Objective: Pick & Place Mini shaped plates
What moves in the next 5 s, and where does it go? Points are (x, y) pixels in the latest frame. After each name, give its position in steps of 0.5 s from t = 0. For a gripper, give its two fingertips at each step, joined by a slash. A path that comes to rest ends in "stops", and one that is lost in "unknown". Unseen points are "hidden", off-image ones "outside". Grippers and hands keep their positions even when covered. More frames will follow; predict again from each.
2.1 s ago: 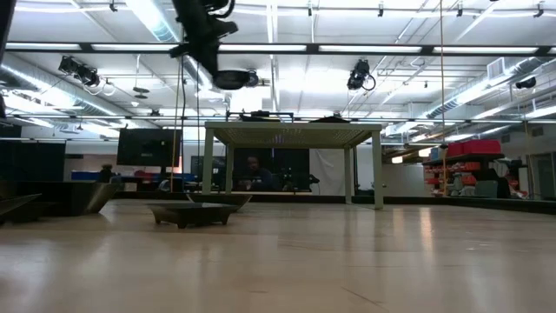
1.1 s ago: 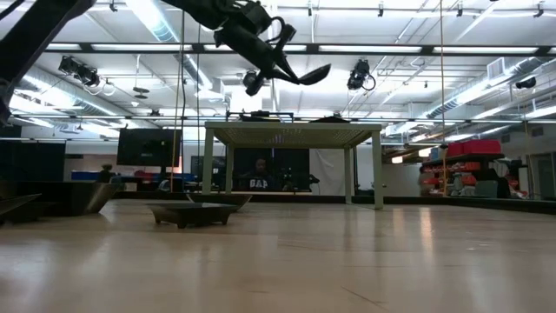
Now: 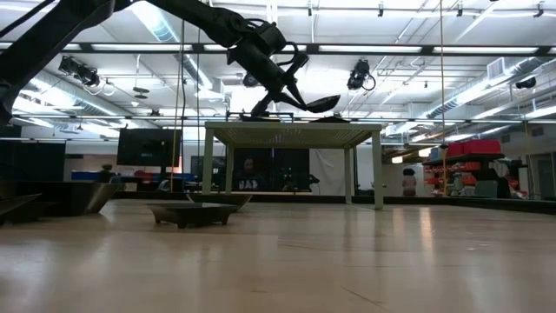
robot's left gripper: (307, 109)/(308, 108) (304, 112)/(309, 106) (293, 82)/(298, 75) (266, 82)/(276, 71) (226, 100)/(240, 86) (190, 110)/(205, 94) (168, 132)/(183, 118) (167, 161)/(184, 150) (179, 180)/(196, 170) (181, 196)/(200, 187) (181, 197)/(203, 189)

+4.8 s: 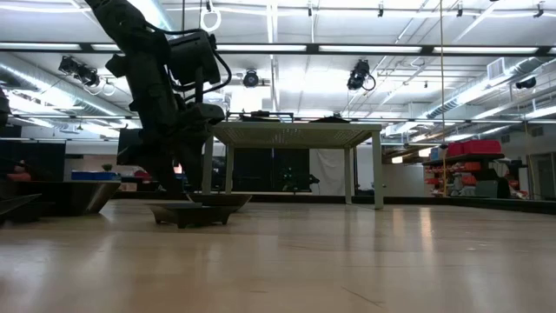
shallow curved black plate: (219, 203) (219, 203) (219, 203) (219, 203) (222, 198) (223, 201) (256, 152) (290, 99) (328, 37) (315, 42) (310, 79)
robot's left gripper: (180, 197)/(201, 188) (180, 199)/(204, 191) (182, 206)/(205, 199) (186, 206)/(198, 201) (189, 204)/(194, 203) (189, 204)/(190, 204) (197, 196)/(198, 195) (232, 152)/(232, 152) (304, 48)/(304, 48) (296, 49)/(296, 49) (298, 74)/(298, 74)

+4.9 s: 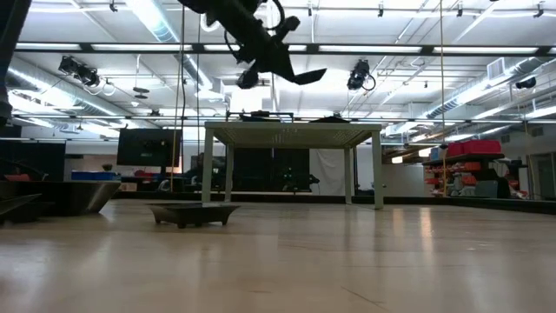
shallow curved black plate: (309, 76) (313, 87) (316, 98) (318, 104) hidden hidden hidden hidden hidden hidden hidden
robot's left gripper: (296, 77)/(296, 77) (306, 89)/(306, 88) (304, 104)/(305, 104) (305, 104)/(305, 103) (303, 105)/(307, 101) (306, 90)/(313, 84) (319, 73)/(328, 67) (316, 96)/(327, 88) (285, 119)/(304, 101) (216, 143)/(224, 127) (142, 160)/(137, 151)

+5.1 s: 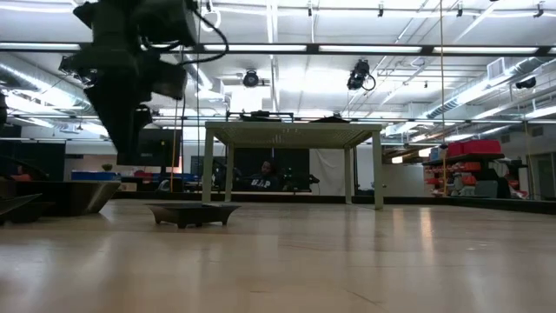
deep angular black dish: (69, 197) (69, 197) (69, 197) (70, 197) (72, 196) (76, 191) (79, 186) (100, 163) (174, 101) (239, 66) (267, 74)
robot's left gripper: (135, 163)/(130, 155) (105, 179)/(97, 174) (101, 186)/(92, 183) (92, 199)/(84, 197) (88, 198)/(85, 197) (85, 196)/(84, 196) (91, 190)/(90, 190) (115, 162)/(115, 162) (167, 99)/(167, 99) (224, 65)/(225, 65) (260, 70)/(261, 69)

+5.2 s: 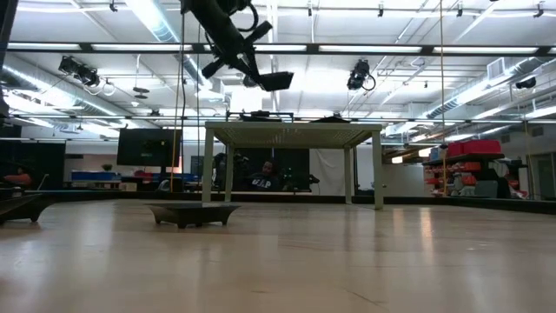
deep angular black dish: (275, 82) (266, 93) (263, 103) (264, 111) hidden hidden hidden hidden hidden hidden hidden
robot's left gripper: (261, 81)/(261, 81) (245, 96)/(246, 96) (249, 102)/(249, 102) (248, 108)/(250, 107) (243, 110)/(254, 104) (252, 73)/(265, 63) (214, 71)/(224, 62) (202, 67)/(208, 54) (170, 116)/(180, 95) (153, 150)/(167, 124) (153, 165)/(175, 141)

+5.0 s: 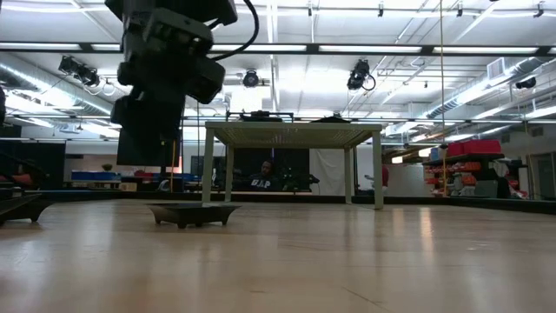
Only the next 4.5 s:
robot's left gripper: (153, 165)/(175, 141) (162, 167)/(187, 143) (74, 115)/(85, 55) (80, 111)/outside (70, 181)/outside (5, 198)/outside (1, 192)/outside (8, 201)/outside outside outside

